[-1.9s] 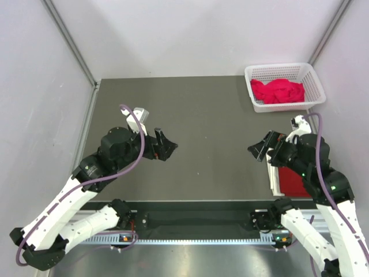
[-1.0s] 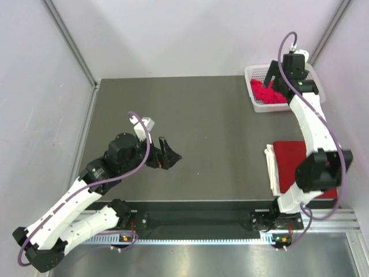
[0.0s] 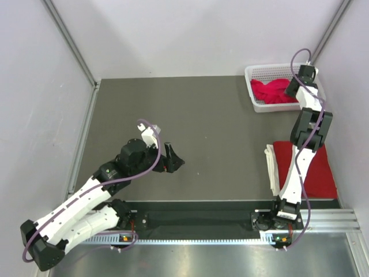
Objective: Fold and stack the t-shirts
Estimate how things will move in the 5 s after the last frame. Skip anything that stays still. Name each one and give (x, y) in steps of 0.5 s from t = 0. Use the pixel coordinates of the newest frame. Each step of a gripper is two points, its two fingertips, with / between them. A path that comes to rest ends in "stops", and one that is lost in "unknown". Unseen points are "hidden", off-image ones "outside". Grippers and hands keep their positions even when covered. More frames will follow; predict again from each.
bright red t-shirt: (278, 92) (280, 88) (271, 105) (248, 123) (221, 142) (199, 157) (199, 157) (199, 157) (193, 157) (187, 157) (190, 154)
robot's left gripper: (169, 159)/(184, 161) (171, 156)/(186, 158) (163, 140)/(182, 140) (147, 151)/(165, 147) (129, 153)/(146, 145) (144, 157)/(160, 150) (156, 168)/(169, 162) (156, 170)/(169, 163) (143, 162)/(155, 153) (148, 146)/(149, 145) (145, 127)/(145, 127)
robot's right gripper: (288, 94)/(293, 96) (291, 73)/(291, 73) (301, 37)/(301, 37) (206, 143)/(206, 143) (160, 138)/(166, 136) (221, 157)/(231, 160) (258, 163)/(264, 168) (253, 162)/(256, 164) (234, 167)/(234, 167) (216, 166)/(216, 166) (243, 140)/(243, 140)

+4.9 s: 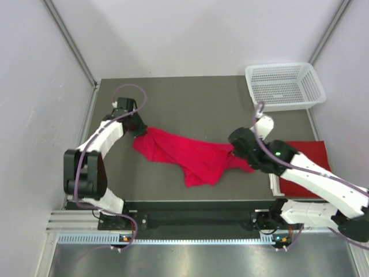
bright red t-shirt: (190, 155) (189, 149) (187, 156) (185, 156) stops
robot's left gripper: (147, 132)/(147, 132) (134, 128)/(134, 128) (130, 133)/(130, 133) (128, 135)/(128, 135) (132, 142)/(133, 141) (128, 136)/(134, 132) (137, 141)/(143, 137) stops
robot's right gripper: (237, 145)/(237, 145) (262, 140)/(262, 140) (239, 150)/(239, 150) (230, 143)/(230, 143) (208, 143)/(210, 143) (220, 163)/(225, 162) (213, 171)/(217, 169) (214, 165)/(217, 164) (214, 165)/(218, 164) (219, 161)/(220, 160) (222, 157)/(225, 155)

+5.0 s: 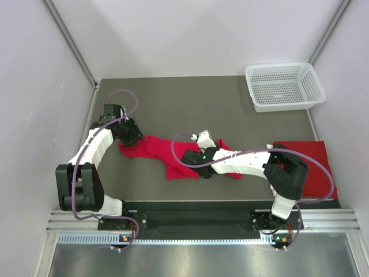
bright red t-shirt: (182, 156) (182, 156) (182, 156) (182, 156) (182, 156) (184, 155) (186, 154) (186, 155) (186, 155) (187, 154) (193, 154)
robot's left gripper: (139, 143)/(145, 139) (139, 143)/(145, 139) (139, 144)/(145, 140) (139, 144)/(145, 140) (139, 145)/(145, 141) (149, 144)/(156, 142) (171, 166)/(177, 166) (184, 178)/(194, 180) (179, 169)/(190, 168) (180, 169)/(185, 169) (186, 136)/(186, 136)
robot's right gripper: (221, 157)/(225, 156) (212, 164)/(215, 162) (214, 165)/(216, 163) (214, 164)/(217, 162) (217, 162)/(217, 162) (225, 138)/(225, 138) (256, 135)/(256, 135) (258, 141)/(258, 141) (257, 143)/(257, 143) (257, 142)/(257, 142) (268, 121)/(268, 121)

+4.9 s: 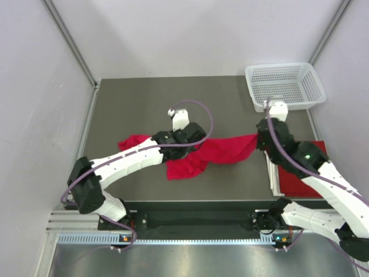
bright red t-shirt: (189, 152) (204, 158) (218, 163) (221, 164) (223, 164) (223, 164) (223, 164) (224, 164) (227, 163) (232, 161) (221, 138)
robot's left gripper: (186, 144)/(186, 144) (177, 125)/(177, 125) (182, 135)/(184, 135) (191, 143)/(198, 146) (202, 171)/(210, 177) (203, 170)/(210, 175) (204, 168)/(209, 173) (205, 167)/(209, 171) (205, 168)/(207, 171) (204, 153)/(204, 153) (135, 93)/(135, 93)
robot's right gripper: (262, 133)/(262, 133) (306, 119)/(306, 119) (267, 131)/(267, 131) (261, 134)/(261, 134) (263, 134)/(263, 134) (264, 134)/(264, 134) (266, 135)/(266, 135) (267, 136)/(267, 136) (268, 136)/(268, 136) (269, 132)/(269, 132) (335, 102)/(335, 102)

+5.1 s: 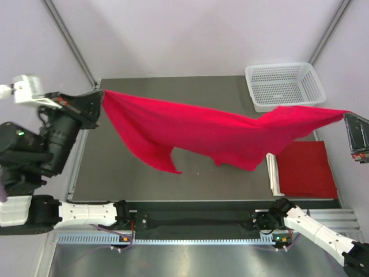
bright red t-shirt: (211, 132) (214, 149) (207, 105) (230, 87) (225, 143) (210, 173) (187, 154) (184, 139) (183, 134) (182, 136) (182, 140)
robot's left gripper: (107, 90)/(107, 90) (156, 87)/(156, 87) (146, 53)/(146, 53) (103, 57)/(103, 57) (77, 73)/(77, 73) (144, 98)/(144, 98) (129, 99)/(129, 99) (127, 91)/(127, 91) (123, 91)/(123, 91) (124, 97)/(124, 97) (119, 106)/(119, 106)
robot's right gripper: (347, 109)/(347, 109) (265, 79)/(265, 79) (271, 33)/(271, 33) (321, 54)/(321, 54) outside (250, 80)/(250, 80) (215, 75)/(215, 75) (215, 69)/(215, 69) (215, 68)/(215, 68) (221, 80)/(221, 80) (229, 100)/(229, 100)

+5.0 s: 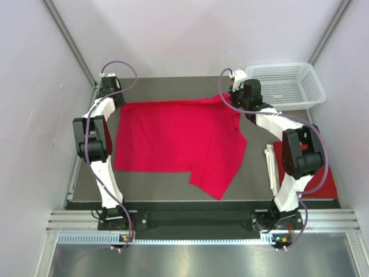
bright red t-shirt: (182, 140) (182, 144) (182, 146) stops
robot's left gripper: (119, 105)/(119, 105) (117, 114)/(117, 114) (115, 123)/(115, 123) (107, 125)/(111, 124) (116, 124)/(120, 122) (117, 129)/(123, 127) (113, 125)/(117, 121) (116, 131)/(119, 124) (118, 134)/(120, 127) (117, 134)/(118, 127) (116, 130)/(117, 124)
robot's right gripper: (229, 98)/(229, 98) (227, 109)/(227, 109) (230, 126)/(230, 126) (231, 132)/(231, 132) (236, 143)/(236, 143) (239, 146)/(239, 146) (237, 141)/(237, 141) stops

